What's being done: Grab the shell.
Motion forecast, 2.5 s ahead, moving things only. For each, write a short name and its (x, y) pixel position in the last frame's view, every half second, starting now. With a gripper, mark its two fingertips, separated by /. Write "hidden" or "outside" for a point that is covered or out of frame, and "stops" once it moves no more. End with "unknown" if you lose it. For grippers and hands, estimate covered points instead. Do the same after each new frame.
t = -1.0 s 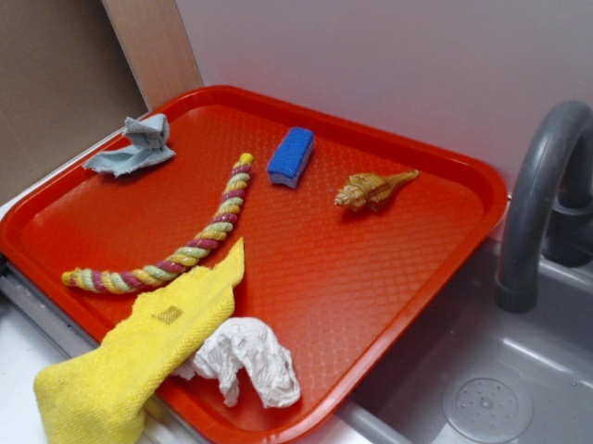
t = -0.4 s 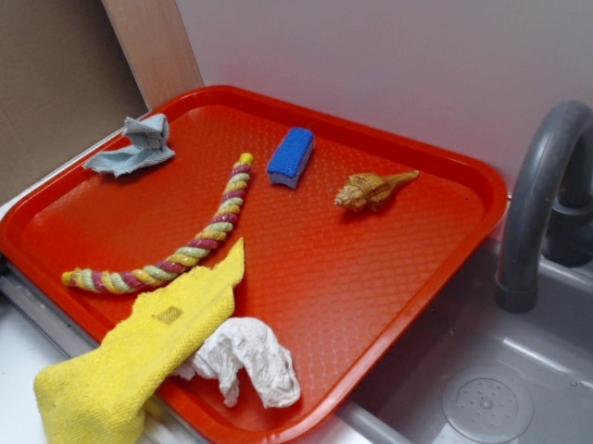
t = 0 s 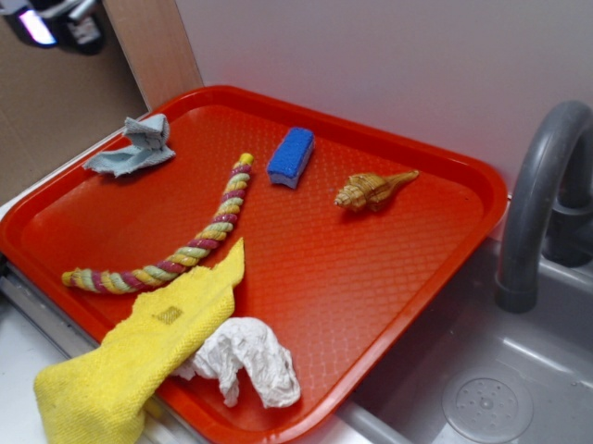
tan spiral seashell: (371, 191) (371, 191) (371, 191) (373, 190) (383, 189) (310, 178)
robot's right gripper: (50, 36)/(82, 39) (225, 73)/(270, 80) (320, 152)/(365, 164) (365, 192)/(410, 211) (366, 201)/(401, 227) (254, 136)/(288, 154)

